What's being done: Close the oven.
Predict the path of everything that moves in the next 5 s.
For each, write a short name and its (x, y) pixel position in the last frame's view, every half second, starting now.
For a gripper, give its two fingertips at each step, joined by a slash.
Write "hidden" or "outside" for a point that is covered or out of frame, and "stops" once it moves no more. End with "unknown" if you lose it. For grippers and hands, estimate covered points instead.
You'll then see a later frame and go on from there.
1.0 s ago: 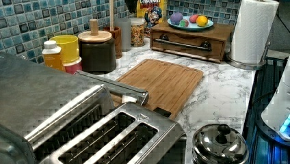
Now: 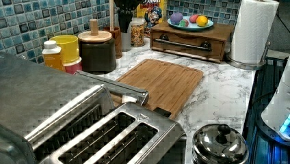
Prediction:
glass oven door with metal handle: (103, 94) (103, 94) (103, 94) (103, 94) (103, 94) (103, 94) (103, 94) (103, 93) (100, 89) (96, 85) (89, 82)
black robot gripper: (123, 31)/(126, 32) (125, 50)/(128, 51) (125, 70)/(128, 71) (119, 77)/(122, 79) (117, 85)/(120, 86) (119, 90)/(122, 92) (116, 94)/(120, 95) (116, 92)/(120, 94) (111, 85)/(115, 86) (104, 78)/(108, 79) (92, 73)/(96, 75)

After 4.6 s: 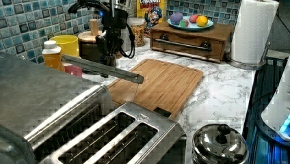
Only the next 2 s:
glass oven door with metal handle: (96, 84) (87, 81) (80, 79) (75, 80) (70, 80)
black robot gripper: (102, 76)/(106, 77) (89, 73)/(93, 74) (76, 66)/(80, 67) (63, 53)/(68, 55) (51, 41)/(55, 43)

